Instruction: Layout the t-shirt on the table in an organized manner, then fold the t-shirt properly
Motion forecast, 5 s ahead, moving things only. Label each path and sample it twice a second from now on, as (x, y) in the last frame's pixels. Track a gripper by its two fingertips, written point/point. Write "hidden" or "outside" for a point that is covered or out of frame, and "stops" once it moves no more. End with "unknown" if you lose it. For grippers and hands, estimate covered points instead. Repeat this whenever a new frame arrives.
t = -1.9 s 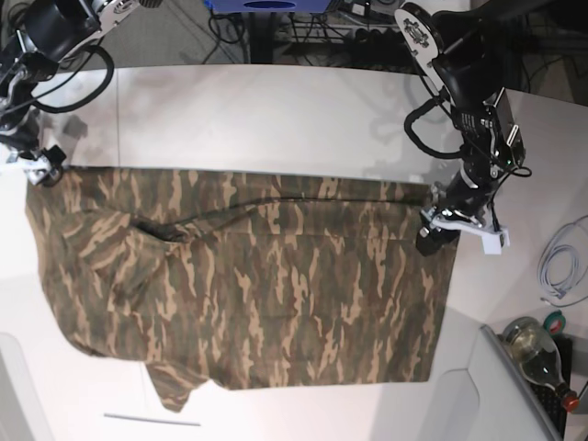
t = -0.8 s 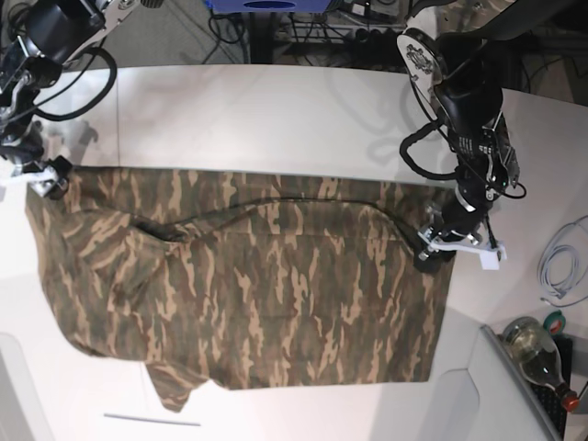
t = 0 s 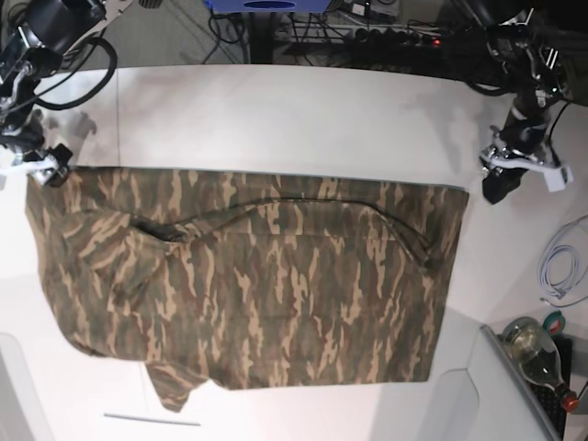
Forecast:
camouflage t-shirt: (246, 278) (246, 278) (246, 278) (246, 278) (246, 278) (252, 303) (263, 299) (259, 242) (266, 230) (267, 213) (268, 206)
robot's left gripper: (505, 193)/(492, 203) (482, 194)/(471, 206) (457, 204)/(446, 215) (443, 218)/(442, 219) (443, 218)/(443, 218) (457, 271)/(457, 272) (474, 263)/(473, 263) (474, 194)/(473, 195) (482, 170)/(481, 170) (480, 152)/(479, 153) (481, 132)/(480, 133)
robot's right gripper: (54, 186)/(34, 166) (54, 186)/(34, 165) (54, 186)/(34, 166) (56, 196)/(40, 173) (51, 196)/(47, 183) (38, 241)/(38, 240) (37, 246)/(37, 245) (51, 168)/(51, 168) (62, 141)/(62, 140) (67, 121)/(66, 120) (68, 113)/(67, 113)

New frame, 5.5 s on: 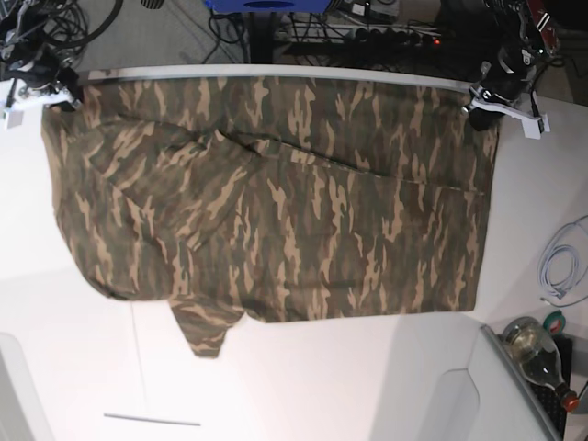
robot's left gripper: (480, 127)/(479, 128) (505, 113)/(486, 126) (553, 141)/(553, 141) (471, 140)/(471, 140) (468, 135)/(468, 135) (469, 135)/(469, 135) (469, 135)/(469, 135) (492, 174)/(491, 174) (499, 165)/(499, 165) stops
robot's right gripper: (68, 111)/(67, 110) (56, 127)/(38, 104) (27, 147)/(11, 130) (198, 135)/(197, 134) (217, 139)/(216, 139) (216, 164)/(216, 164) (202, 177)/(201, 177) (92, 256)/(92, 255) (58, 251)/(33, 229) (79, 239)/(77, 238) (96, 227)/(94, 226)

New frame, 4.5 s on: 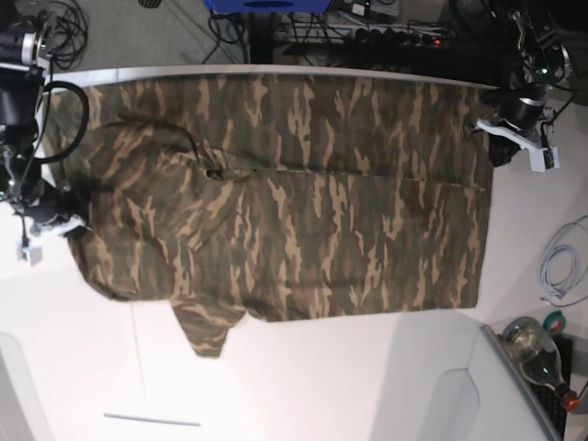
camouflage t-shirt: (270, 197) (275, 195) (285, 192) stops
robot's left gripper: (498, 164)/(498, 164) (496, 162)/(496, 162) (497, 162)/(496, 162) (503, 164)/(503, 164) (506, 163)/(506, 163) (520, 159)/(519, 159) (525, 148)/(524, 148) (524, 148)/(524, 149) (540, 176)/(540, 176) (535, 211)/(519, 216) (499, 227)/(472, 234)
robot's right gripper: (79, 239)/(77, 238) (96, 227)/(94, 226) (116, 171)/(99, 162) (107, 241)/(84, 232) (120, 239)/(97, 231) (112, 236)/(104, 233) (118, 241)/(99, 233) (106, 244)/(105, 244) (104, 252)/(103, 252) (110, 252)/(108, 252) (110, 253)/(109, 252)

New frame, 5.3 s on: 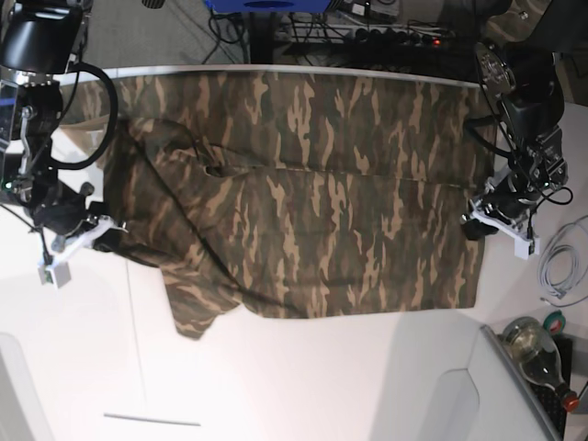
camouflage t-shirt: (288, 190) (288, 185) (288, 180) (287, 178) stops
robot's left gripper: (481, 230)/(469, 234) (482, 229)/(480, 229) (488, 206)/(487, 206) (471, 166)/(470, 166) (495, 161)/(481, 160) (533, 195)/(506, 199) (502, 222)/(478, 228) (507, 234)/(484, 244) (507, 227)/(485, 237) (501, 224)/(478, 233) (472, 233)/(470, 234)

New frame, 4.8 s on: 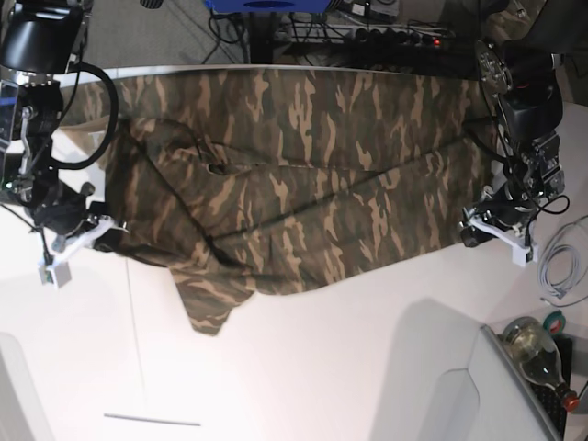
camouflage t-shirt: (285, 175) (281, 181) (274, 192) (270, 195) (272, 193) (272, 174) (270, 164) (266, 152) (268, 142) (269, 134) (269, 130)
robot's left gripper: (487, 229)/(464, 236) (467, 247)/(465, 247) (462, 302)/(460, 302) (465, 313)/(463, 313) (463, 298)/(461, 298) (475, 251)/(473, 251) (496, 226)/(494, 226) (488, 174)/(486, 173) (490, 165)/(487, 165) (489, 163)/(487, 162) (484, 149)/(482, 148)
robot's right gripper: (110, 253)/(109, 252) (109, 260)/(108, 260) (101, 302)/(100, 302) (92, 307)/(91, 307) (93, 292)/(92, 291) (98, 262)/(97, 262) (90, 248)/(89, 248) (90, 209)/(88, 209) (75, 189)/(74, 189) (77, 165)/(76, 165) (79, 166)/(73, 165)

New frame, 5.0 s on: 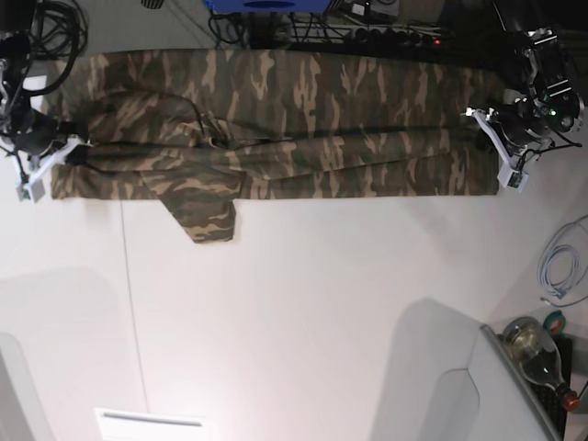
robot's left gripper: (484, 149)/(482, 148) (521, 180)/(483, 168) (509, 160)/(508, 160) (513, 156)/(512, 156) (515, 150)/(515, 150) (517, 162)/(516, 162) (513, 168)/(512, 168) (504, 165)/(504, 165) (504, 165)/(504, 165) (498, 167)/(498, 167) (478, 167)/(478, 167)
robot's right gripper: (79, 166)/(73, 165) (72, 200)/(42, 195) (177, 248)/(145, 250) (203, 241)/(180, 242) (211, 227)/(210, 227) (221, 147)/(220, 147) (184, 213)/(169, 215) (216, 233)/(198, 237) (195, 193)/(194, 193) (199, 120)/(197, 120) (145, 145)/(125, 146)

